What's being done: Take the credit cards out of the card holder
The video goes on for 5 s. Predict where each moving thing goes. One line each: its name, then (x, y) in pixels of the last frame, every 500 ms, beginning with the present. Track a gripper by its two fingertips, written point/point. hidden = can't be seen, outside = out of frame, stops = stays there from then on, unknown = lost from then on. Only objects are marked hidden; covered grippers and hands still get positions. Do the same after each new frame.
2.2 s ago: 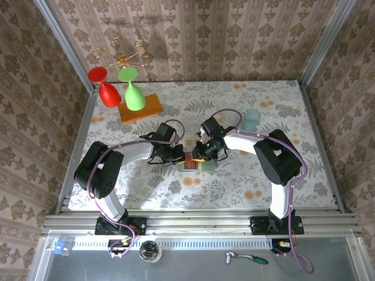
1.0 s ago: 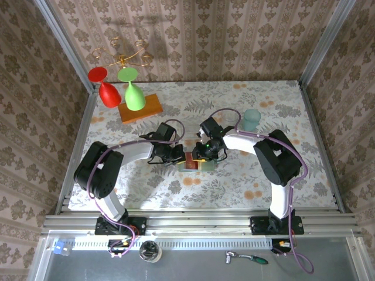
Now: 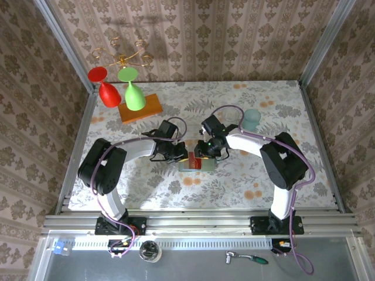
red credit card: (195, 160) (195, 161) (195, 161) (194, 161) (194, 161) (195, 160) (199, 157) (203, 154) (205, 148) (201, 136) (194, 127)
robot's left gripper: (187, 158)/(187, 158) (186, 160)/(187, 160) (188, 159)/(189, 159) (187, 161)/(187, 161) (187, 161)/(188, 161) (187, 161)/(188, 161) (187, 161)/(188, 161) (187, 157)/(187, 157) (183, 144)/(183, 144) (177, 138)/(177, 138) (172, 140)/(173, 140)
robot's right gripper: (196, 156)/(201, 157) (198, 158)/(203, 158) (199, 159)/(204, 160) (198, 158)/(202, 159) (197, 158)/(200, 159) (198, 158)/(199, 159) (203, 156)/(204, 156) (207, 154)/(208, 154) (208, 144)/(208, 144) (203, 135)/(203, 134) (195, 124)/(195, 123)

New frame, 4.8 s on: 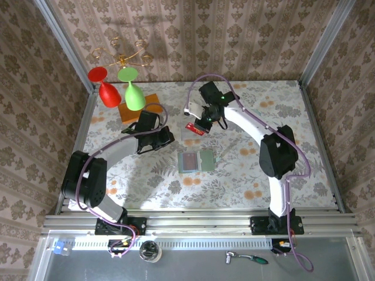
robot's left gripper: (173, 139)/(173, 139) (173, 139)/(173, 139) (170, 136)/(171, 136) (170, 136)/(170, 136) (170, 138)/(170, 138) (170, 139)/(170, 139) (172, 138)/(173, 138) (177, 147)/(177, 147) (179, 154)/(180, 154) (180, 159)/(181, 159) (180, 160)/(181, 160)
robot's right gripper: (196, 126)/(197, 126) (191, 121)/(191, 120) (193, 126)/(193, 126) (195, 132)/(195, 132) (195, 134)/(195, 130) (194, 126)/(194, 124) (195, 128)/(196, 127) (195, 138)/(196, 137) (189, 151)/(191, 151) (188, 154)/(191, 155) (188, 156)/(193, 157)

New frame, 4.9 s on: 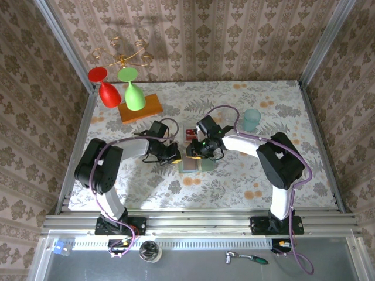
robot's left gripper: (180, 160)/(181, 160) (180, 160)/(181, 160) (180, 160)/(180, 160) (180, 160)/(180, 160) (180, 157)/(181, 156) (186, 155)/(189, 153) (187, 157)/(190, 155) (191, 157)/(194, 155) (200, 152)/(204, 150) (202, 154)/(207, 152) (193, 157)/(197, 155)
robot's right gripper: (188, 155)/(193, 156) (188, 157)/(194, 159) (189, 159)/(194, 160) (192, 160)/(197, 161) (193, 160)/(198, 161) (194, 160)/(198, 161) (194, 160)/(198, 161) (198, 159)/(202, 160) (208, 150)/(212, 151) (212, 149)/(216, 150) (203, 154)/(207, 155)

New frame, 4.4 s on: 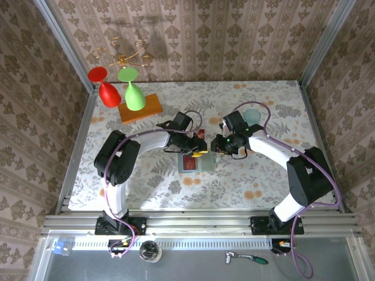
robot's left gripper: (202, 154)/(207, 152) (194, 158)/(198, 155) (184, 157)/(188, 155) (184, 157)/(186, 156) (184, 160)/(184, 160) (183, 161)/(183, 161) (183, 161)/(183, 161) (183, 161)/(183, 161) (183, 161)/(183, 161) stops
robot's right gripper: (212, 149)/(216, 150) (205, 154)/(209, 155) (197, 156)/(202, 157) (196, 158)/(201, 159) (196, 159)/(200, 159) (193, 158)/(197, 159) (191, 158)/(195, 159) (191, 159)/(195, 159) (193, 158)/(196, 159) stops

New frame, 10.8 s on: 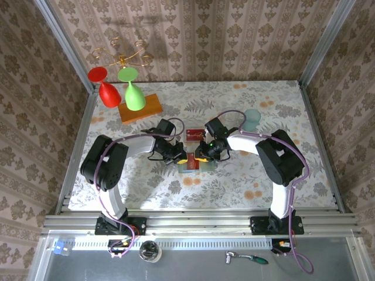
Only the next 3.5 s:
red credit card: (193, 161) (193, 161) (193, 161) (195, 159) (200, 155) (203, 149) (203, 141) (199, 134)
robot's left gripper: (186, 161)/(186, 160) (186, 161)/(186, 160) (186, 161)/(186, 161) (186, 161)/(186, 161) (187, 160)/(187, 160) (188, 155)/(188, 155) (183, 155)/(183, 155) (179, 156)/(179, 156)
robot's right gripper: (196, 158)/(199, 159) (195, 158)/(199, 159) (195, 159)/(198, 160) (199, 156)/(200, 156) (203, 154)/(203, 154) (206, 148)/(206, 148) (206, 135)/(206, 135) (199, 131)/(199, 131)

